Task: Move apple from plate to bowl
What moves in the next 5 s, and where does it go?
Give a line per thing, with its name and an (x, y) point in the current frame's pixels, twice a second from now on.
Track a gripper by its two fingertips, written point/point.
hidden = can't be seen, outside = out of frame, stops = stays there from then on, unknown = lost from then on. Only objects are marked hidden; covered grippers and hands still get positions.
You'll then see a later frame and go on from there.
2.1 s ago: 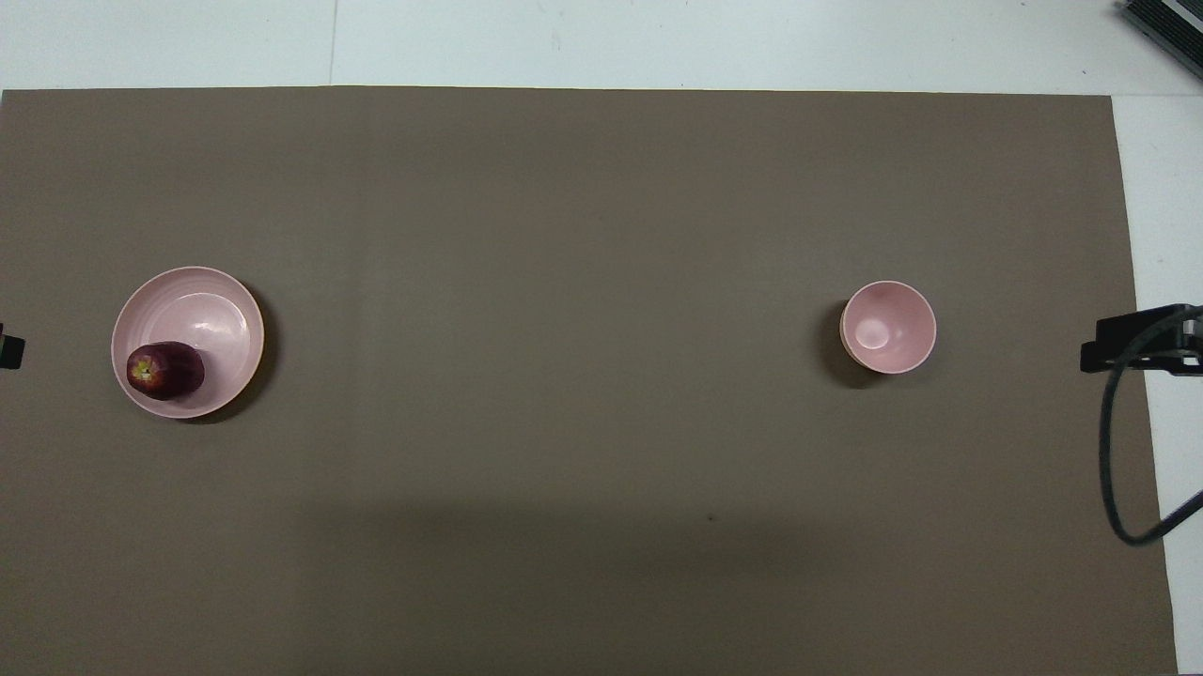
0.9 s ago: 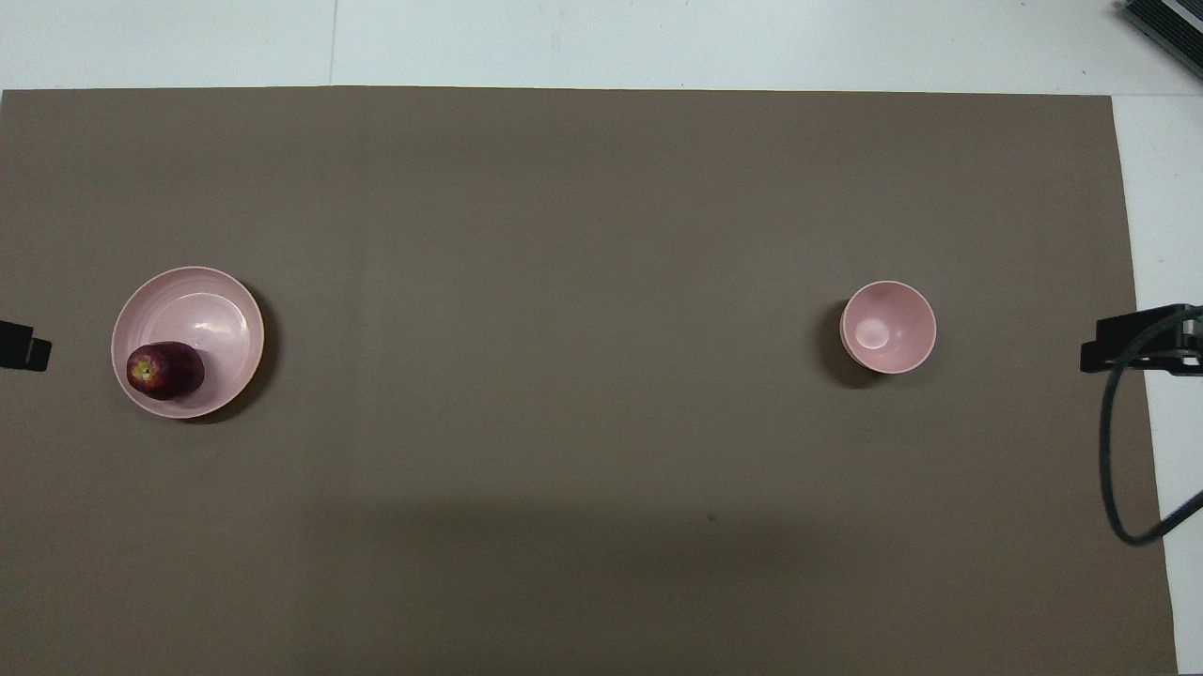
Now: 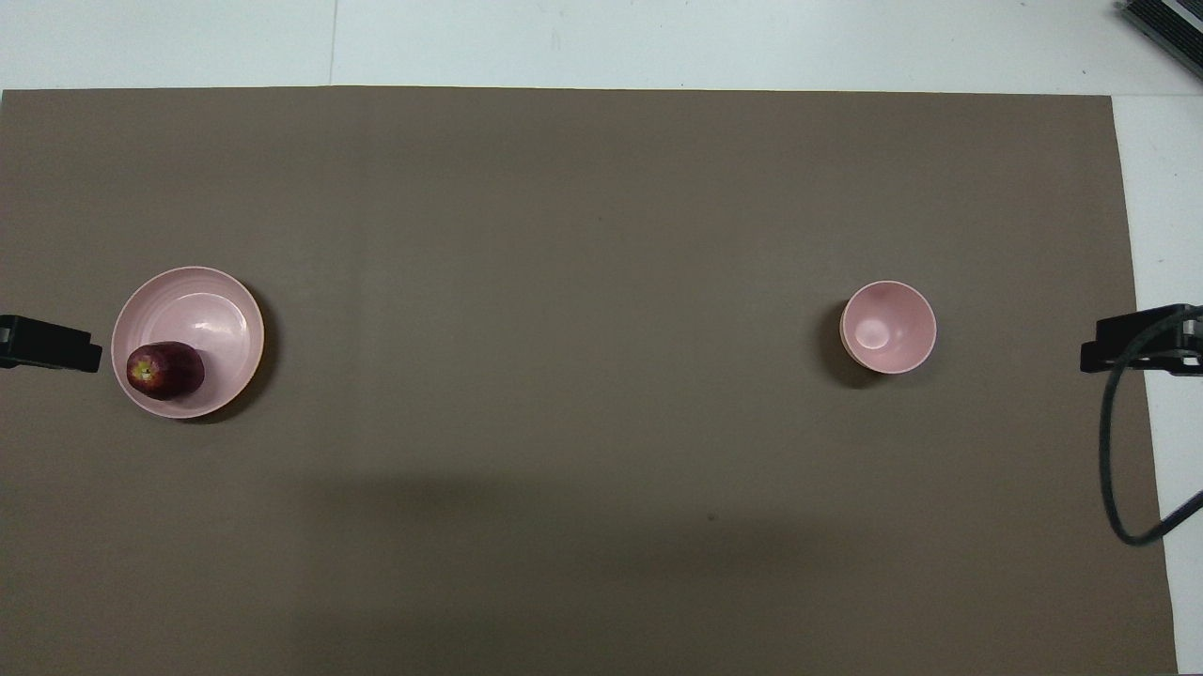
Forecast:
dark red apple: (165, 370) (165, 370) (165, 370) (165, 370) (165, 370) (167, 369) (190, 375) (239, 384) (368, 385) (445, 369) (480, 341)
robot's left gripper: (77, 356)/outside (123, 344)/(26, 343) (127, 349)/(39, 348) (160, 342)/(83, 343) (176, 355)/(105, 355) (167, 355)/(119, 355) (157, 356)/(105, 355) (239, 369)/(188, 367) (377, 371)/(332, 377) (444, 350)/(405, 363) (468, 318)/(441, 338)

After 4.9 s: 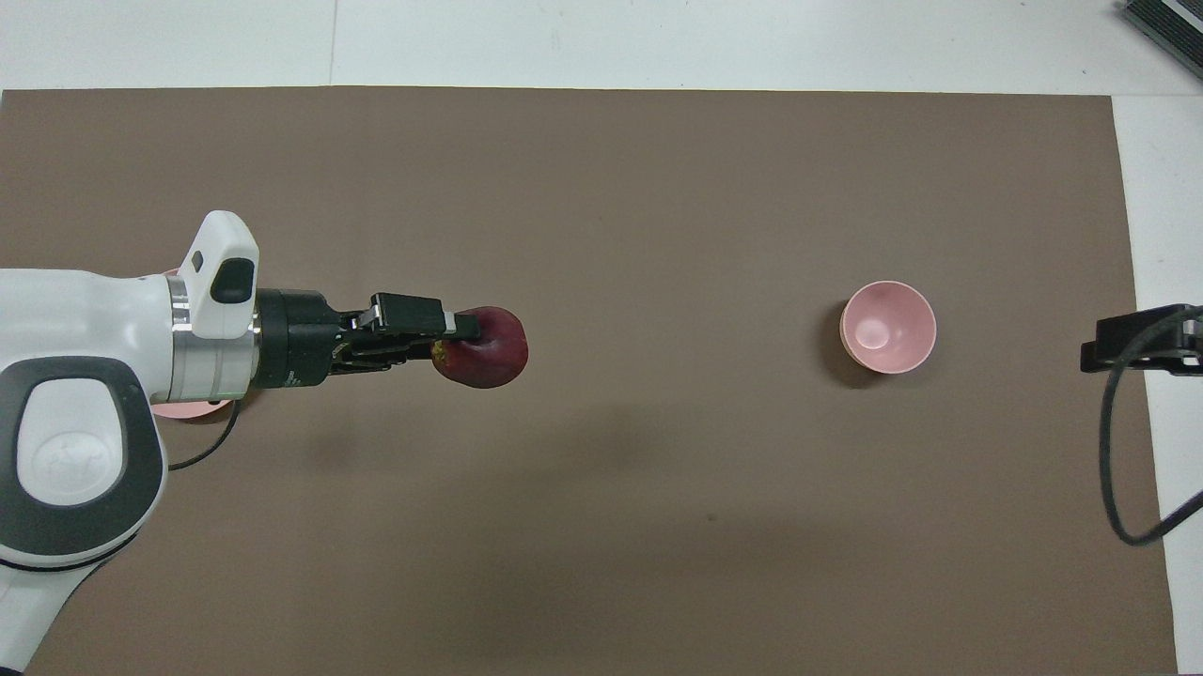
dark red apple: (479, 347) (483, 314) (479, 302) (498, 306) (517, 314) (532, 317) stops
robot's left gripper: (469, 327)/(439, 345) (464, 292)/(445, 316) (459, 280)/(441, 305) (479, 284)/(459, 307) (497, 291)/(475, 314) (513, 297)/(490, 320) (525, 298)/(500, 321) stops
robot's right gripper: outside/(1091, 359) outside/(1091, 359) outside/(1091, 359) (1137, 370)/(1029, 363) (930, 350)/(841, 324) (751, 357)/(685, 285) (637, 363)/(600, 262) (595, 369)/(561, 271) (578, 374)/(543, 277) (560, 375)/(524, 279) (552, 365)/(521, 278)

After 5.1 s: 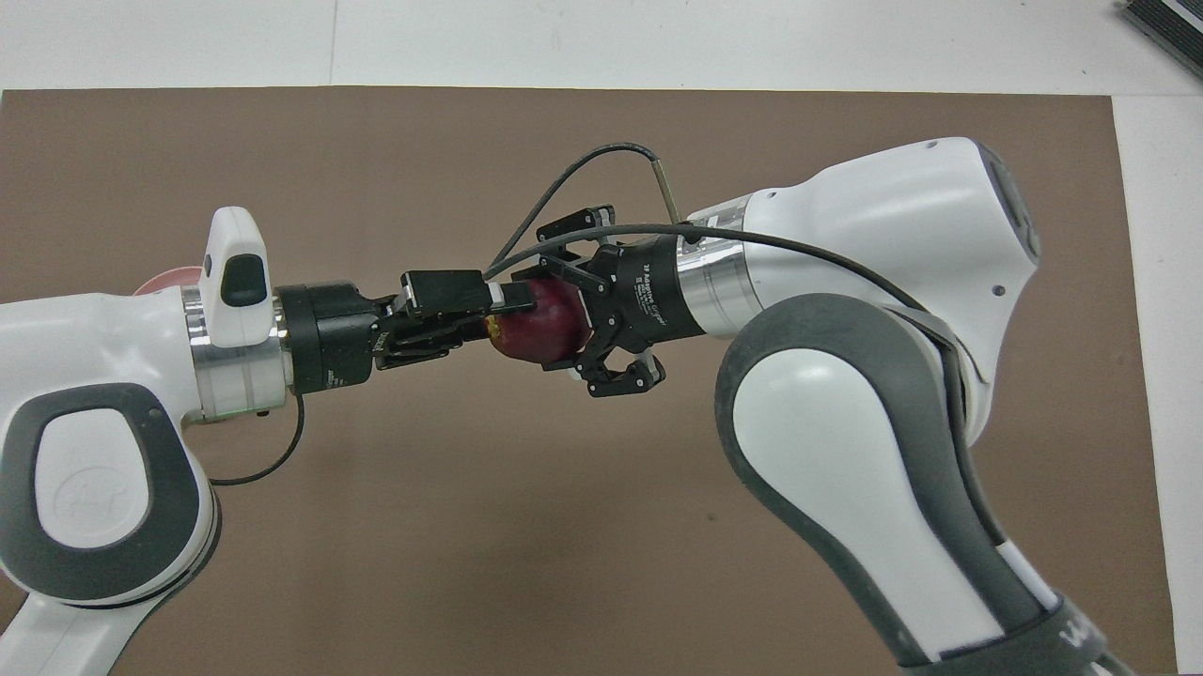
dark red apple: (539, 317) (538, 316) (532, 325) (536, 317) (544, 324) (690, 315) (823, 271) (880, 263) (890, 284) (887, 299) (887, 313)
robot's left gripper: (523, 295)/(499, 320) (521, 293)/(497, 318) (509, 299)/(453, 327) (428, 325)/(357, 339) (313, 318)/(232, 322) (209, 305)/(112, 296) (55, 326)/outside (46, 332)/outside (36, 333)/outside (19, 335)/outside (18, 335)/outside
robot's right gripper: (549, 361)/(521, 280) (546, 359)/(520, 279) (542, 367)/(516, 288) (545, 360)/(519, 282) (550, 363)/(521, 285) (710, 345)/(660, 287) (863, 268)/(797, 270) (914, 263)/(857, 279) (917, 288)/(863, 303) (917, 297)/(864, 312) (917, 310)/(864, 325)

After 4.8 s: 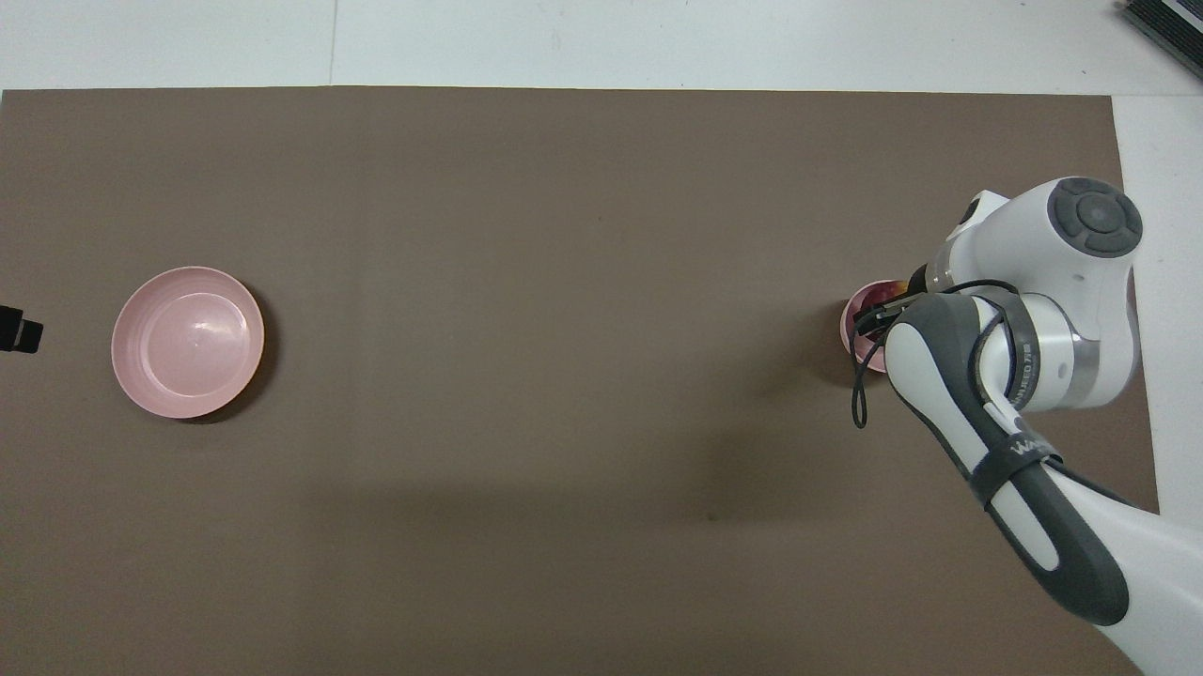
robot's right gripper: (918, 311)/(865, 326) (914, 314)/(862, 329) (917, 316)/(859, 332) (929, 302)/(863, 320) (966, 283)/(890, 296) (1051, 309)/(959, 312) (1165, 355)/(1063, 349) (1159, 356)/(1056, 353) (1160, 356)/(1057, 353) (1155, 352)/(1050, 352) (1168, 352)/(1062, 350)

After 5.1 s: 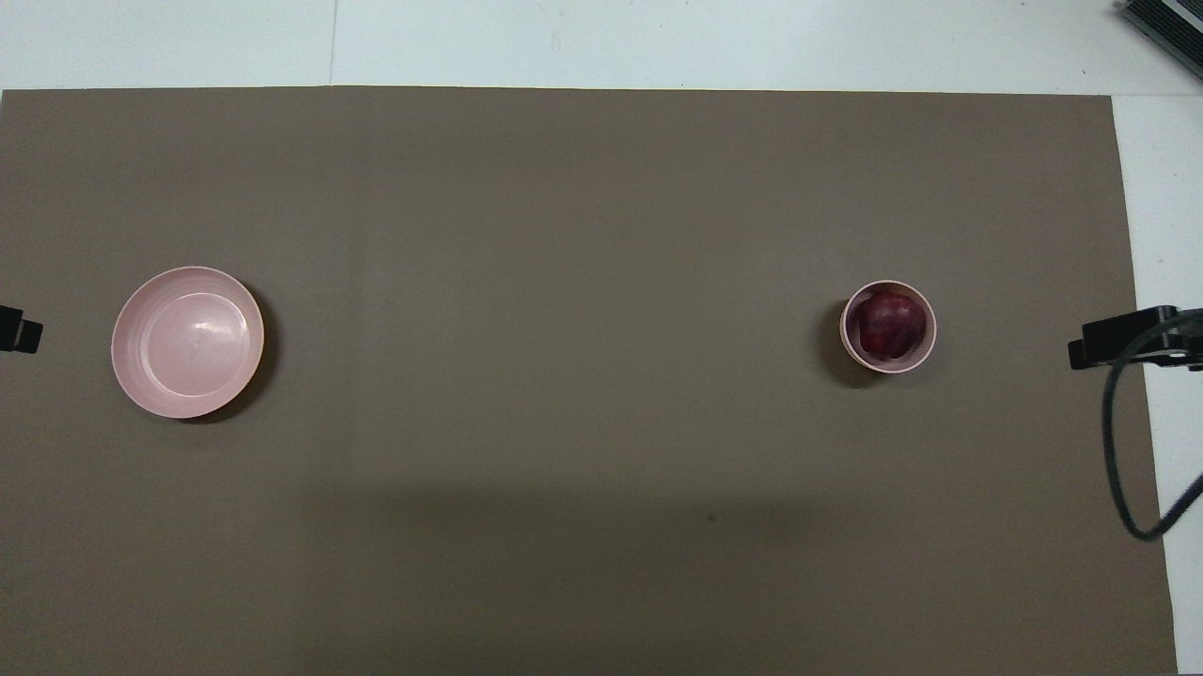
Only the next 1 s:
robot's right gripper: (1186, 357)/(1076, 355) outside/(1118, 363) outside/(1123, 363)

